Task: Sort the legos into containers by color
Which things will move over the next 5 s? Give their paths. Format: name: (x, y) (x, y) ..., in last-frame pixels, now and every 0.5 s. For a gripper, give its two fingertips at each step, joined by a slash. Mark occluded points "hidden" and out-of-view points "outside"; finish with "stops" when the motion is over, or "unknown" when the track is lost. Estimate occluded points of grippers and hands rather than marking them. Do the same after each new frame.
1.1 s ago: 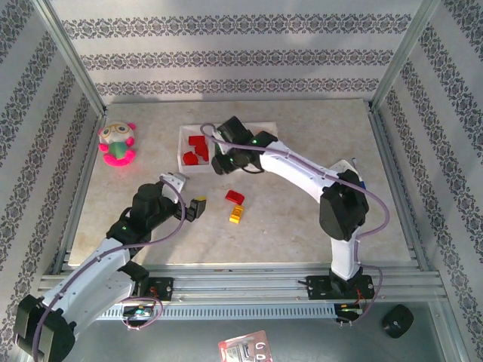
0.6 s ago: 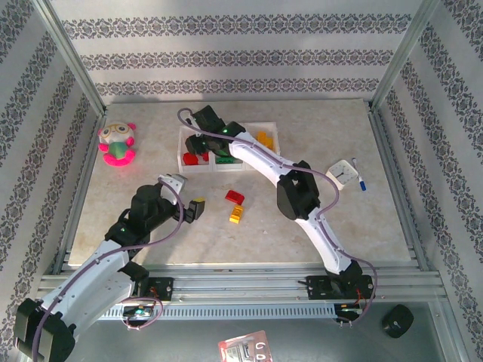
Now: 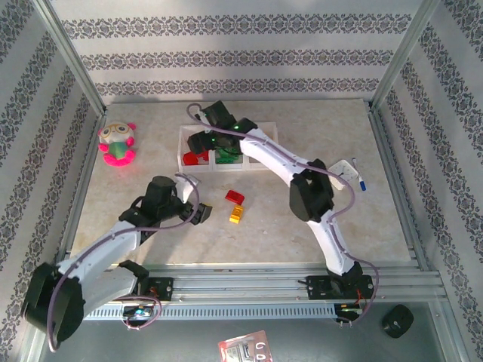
red lego brick: (235, 197) (235, 197) (235, 197) (235, 197) (232, 185) (230, 176) hidden hidden hidden (200, 140) (200, 140)
robot's left gripper: (189, 191)/(209, 205) (218, 173)/(227, 195) (231, 180)/(231, 199) (234, 189)/(233, 203) (231, 195)/(231, 201) (221, 162)/(225, 168) (194, 135)/(202, 135) (190, 137)/(203, 137) (189, 132)/(213, 138) (194, 161)/(211, 182) (197, 185)/(208, 210)
robot's right gripper: (195, 144)/(214, 138) (248, 146)/(269, 142) (279, 154)/(301, 155) (284, 153)/(306, 154) (284, 155)/(305, 156) (283, 156)/(303, 158) (283, 158)/(303, 160) (284, 158)/(305, 160) (267, 168)/(289, 167) (243, 179)/(267, 177) (237, 206)/(262, 207)

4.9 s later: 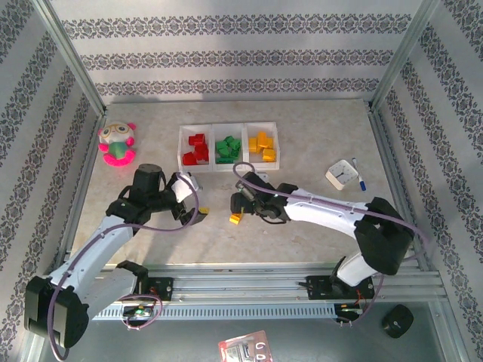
yellow lego brick: (237, 214) (237, 214) (242, 214) (248, 214) hidden hidden hidden hidden hidden (257, 136) (257, 136)
robot's left gripper: (196, 183)/(208, 209) (198, 190)/(208, 215) (199, 191)/(208, 217) (199, 193)/(208, 219) (203, 193)/(212, 219) (210, 184)/(219, 209) (210, 178)/(221, 202) (203, 169)/(219, 190) (157, 162)/(183, 171) (130, 186)/(157, 186) (135, 170)/(161, 170)
robot's right gripper: (238, 204)/(263, 204) (229, 209)/(253, 212) (241, 216)/(253, 217) (245, 216)/(252, 217) (260, 195)/(266, 196) (268, 159)/(274, 160) (250, 136)/(255, 137) (249, 138)/(271, 141) (278, 144)/(305, 144) (317, 166)/(343, 169) (313, 168)/(339, 169)

